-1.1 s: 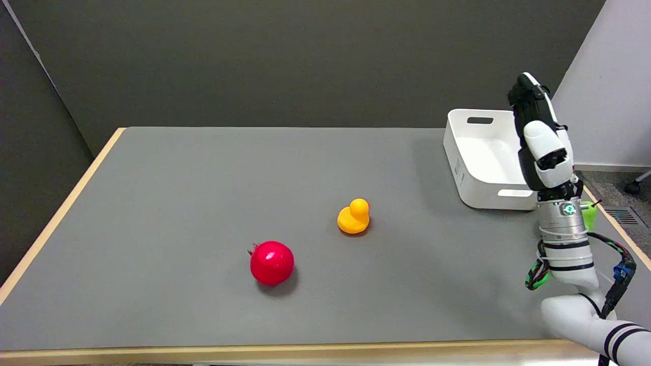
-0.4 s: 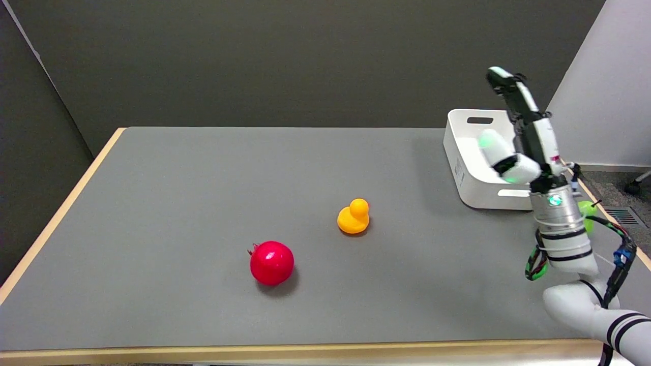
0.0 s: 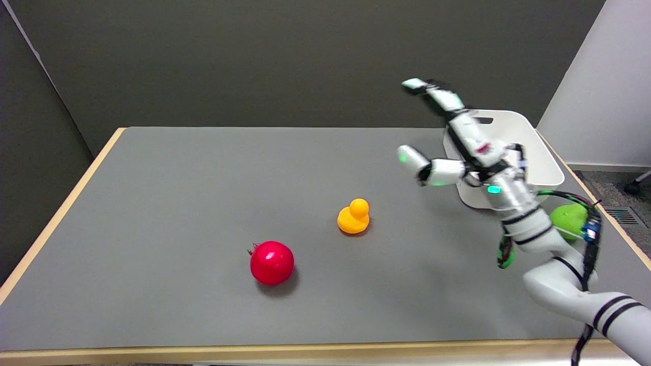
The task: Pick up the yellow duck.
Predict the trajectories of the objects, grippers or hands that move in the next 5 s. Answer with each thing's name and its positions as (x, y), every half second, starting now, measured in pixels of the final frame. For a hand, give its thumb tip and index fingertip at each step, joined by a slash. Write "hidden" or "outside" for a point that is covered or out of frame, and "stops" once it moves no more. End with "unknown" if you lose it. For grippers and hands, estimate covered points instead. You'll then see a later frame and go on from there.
yellow rubber duck: (353, 218) (353, 218) (353, 218) (353, 218) (353, 218) (353, 218) (353, 218) (354, 217) (354, 217) (357, 217) (379, 170)
five-fingered robot hand: (401, 149)/(404, 84) (341, 186)/(335, 133) (335, 219)/(330, 171) (342, 232)/(339, 187) (348, 233)/(347, 190) (342, 232)/(341, 192) (335, 229)/(334, 190) (340, 232)/(336, 193) (345, 235)/(341, 196) (346, 238)/(350, 202) (372, 191)/(367, 156)

